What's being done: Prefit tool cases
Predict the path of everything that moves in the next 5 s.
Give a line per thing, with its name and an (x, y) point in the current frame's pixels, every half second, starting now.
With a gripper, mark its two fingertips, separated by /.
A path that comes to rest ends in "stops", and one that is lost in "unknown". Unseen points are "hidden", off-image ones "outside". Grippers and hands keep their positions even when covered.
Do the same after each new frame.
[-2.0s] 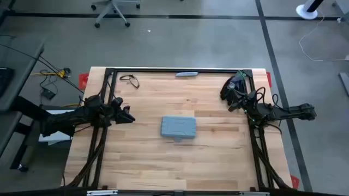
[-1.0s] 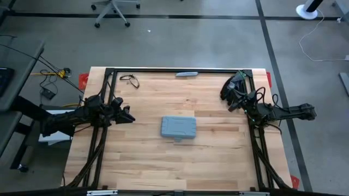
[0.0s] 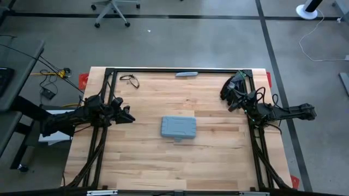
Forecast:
robot's left gripper: (135, 121)/(133, 122) (135, 121)/(133, 122) (137, 116)/(135, 117) (138, 102)/(138, 103) stops

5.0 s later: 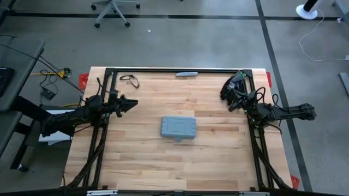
robot's left gripper: (138, 102)/(138, 103) (138, 102)/(138, 103) (138, 102)/(138, 103) (138, 102)/(138, 103) (138, 102)/(138, 103) (138, 100)/(137, 102) (137, 98)/(137, 99) (137, 98)/(137, 99) (135, 96)/(135, 98) (140, 97)/(140, 98) (156, 96)/(156, 96)
robot's right gripper: (232, 89)/(232, 89) (232, 89)/(232, 89) (232, 89)/(232, 89) (232, 89)/(232, 89) (232, 89)/(232, 89) (232, 89)/(232, 89) (231, 90)/(231, 90) (229, 92)/(229, 92) (229, 91)/(229, 91) (229, 91)/(229, 91) (225, 91)/(225, 91)

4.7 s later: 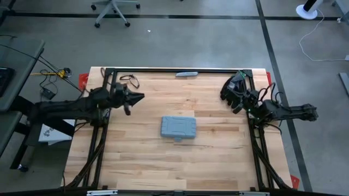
blue-grey plastic tool case: (179, 127) (179, 127) (179, 127) (179, 127) (177, 127) (174, 127) (176, 117) (177, 117) stops
robot's left gripper: (145, 95)/(145, 96) (160, 100)/(160, 100) (161, 117)/(161, 117) (157, 132)/(157, 132) (157, 133)/(157, 133) (157, 132)/(157, 132) (157, 131)/(157, 131) (158, 131)/(158, 131) (158, 125)/(158, 125) (158, 121)/(158, 121) (164, 124)/(164, 124)
robot's right gripper: (229, 90)/(229, 90) (217, 95)/(217, 95) (205, 110)/(205, 110) (199, 126)/(199, 126) (190, 127)/(190, 127) (183, 129)/(183, 129) (186, 115)/(186, 115) (186, 113)/(186, 113) (195, 109)/(195, 109) (201, 113)/(201, 113) (199, 116)/(199, 116)

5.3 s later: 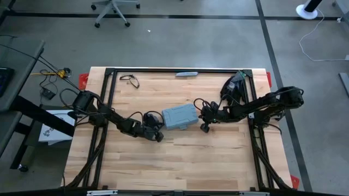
robot's left gripper: (165, 124)/(165, 124) (166, 126)/(166, 126) (168, 131)/(168, 131) (165, 124)/(165, 124) (163, 126)/(163, 126) (164, 128)/(164, 128) (162, 129)/(162, 129) (162, 127)/(162, 127) (162, 126)/(162, 126) (163, 126)/(163, 126) (164, 123)/(164, 123)

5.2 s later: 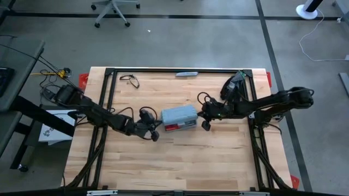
blue-grey plastic tool case: (179, 118) (180, 110) (181, 102) (180, 98) (178, 98) (178, 99) (178, 99) (179, 104) (181, 116) (180, 122) (182, 124)
red tape measure: hidden hidden (191, 88) (190, 87) (188, 86) (187, 85) (187, 85) (191, 92) (194, 105) (192, 109) (192, 109)
robot's left gripper: (164, 120)/(164, 120) (163, 108)/(163, 108) (164, 95)/(164, 95) (161, 85)/(161, 85) (160, 90)/(160, 90) (161, 90)/(161, 90) (163, 93)/(163, 93) (167, 109)/(167, 109) (173, 134)/(173, 134) (167, 127)/(167, 127) (166, 132)/(166, 132)
robot's right gripper: (196, 115)/(196, 115) (196, 106)/(196, 106) (197, 89)/(197, 89) (196, 80)/(196, 80) (195, 79)/(195, 79) (195, 79)/(195, 79) (194, 82)/(194, 82) (186, 113)/(186, 113) (188, 131)/(188, 131) (193, 119)/(193, 119) (194, 119)/(194, 119)

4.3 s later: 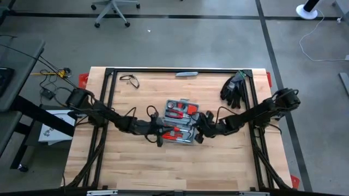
red tape measure: (192, 109) (192, 109) (192, 109) (192, 109) (190, 110) (189, 108) (186, 104) (196, 92) (201, 91) (206, 97) (208, 100)
robot's left gripper: (174, 128)/(174, 128) (162, 129)/(162, 129) (170, 136)/(170, 136) (174, 132)/(174, 132) (173, 132)/(173, 132) (173, 132)/(173, 132) (172, 131)/(172, 131) (172, 131)/(172, 131) (171, 131)/(171, 131) (171, 131)/(171, 131) (173, 127)/(173, 127)
robot's right gripper: (192, 124)/(192, 124) (194, 116)/(194, 116) (194, 119)/(194, 119) (192, 120)/(195, 116) (189, 121)/(192, 117) (190, 117)/(190, 117) (189, 106)/(189, 106) (201, 89)/(201, 89) (205, 87)/(205, 87) (205, 88)/(206, 87) (196, 104)/(197, 102)

